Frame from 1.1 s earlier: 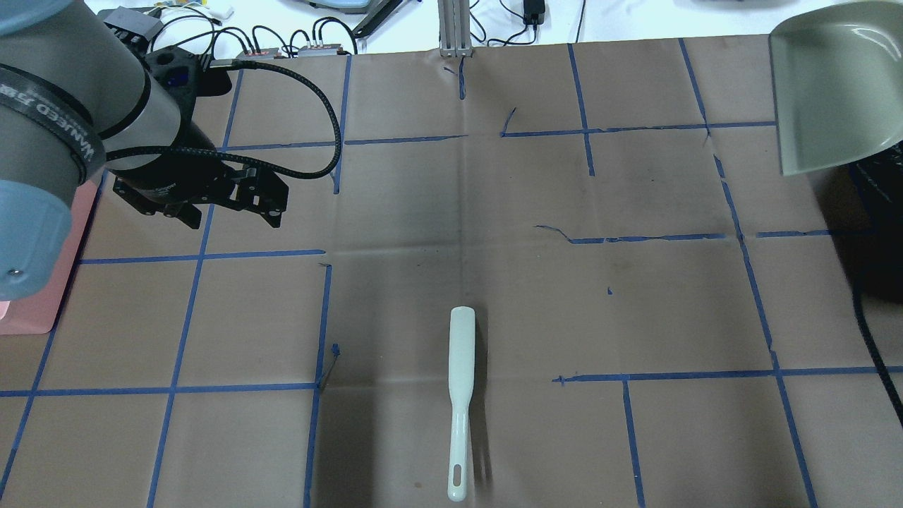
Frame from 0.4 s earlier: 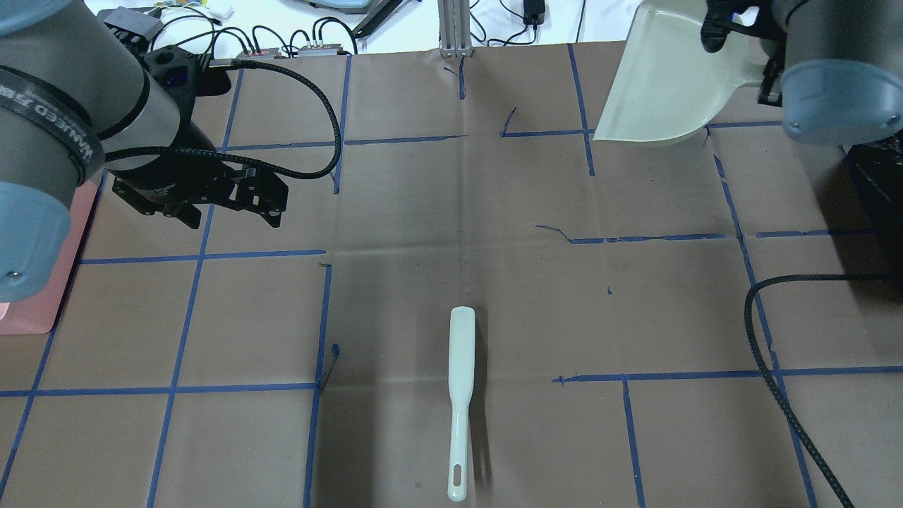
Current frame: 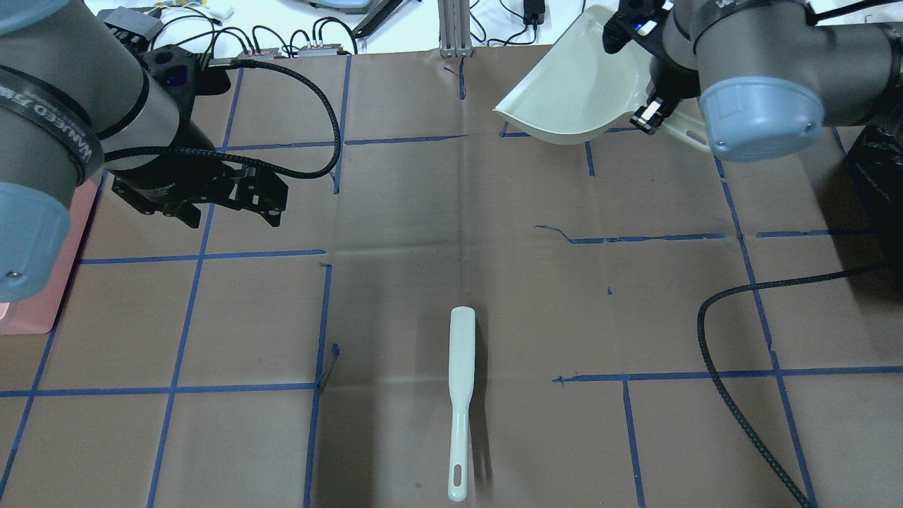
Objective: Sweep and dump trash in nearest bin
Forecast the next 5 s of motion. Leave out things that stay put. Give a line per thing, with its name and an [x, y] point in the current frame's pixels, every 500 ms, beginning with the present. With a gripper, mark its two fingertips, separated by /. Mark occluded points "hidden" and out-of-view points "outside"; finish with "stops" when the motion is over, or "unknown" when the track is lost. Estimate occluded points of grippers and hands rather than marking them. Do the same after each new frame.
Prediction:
pale green dustpan: [591, 87] [499, 136] [444, 153] [439, 160] [449, 164] stops
robot's right gripper: [646, 130]/[660, 114] [539, 178]/[557, 170] [465, 195]/[483, 191] [446, 205]/[463, 202] [451, 208]/[468, 206] [452, 206]/[469, 205] [450, 207]/[467, 205] [441, 202]/[482, 198] [463, 177]/[517, 173] [564, 153]/[626, 143] [656, 157]/[723, 144]

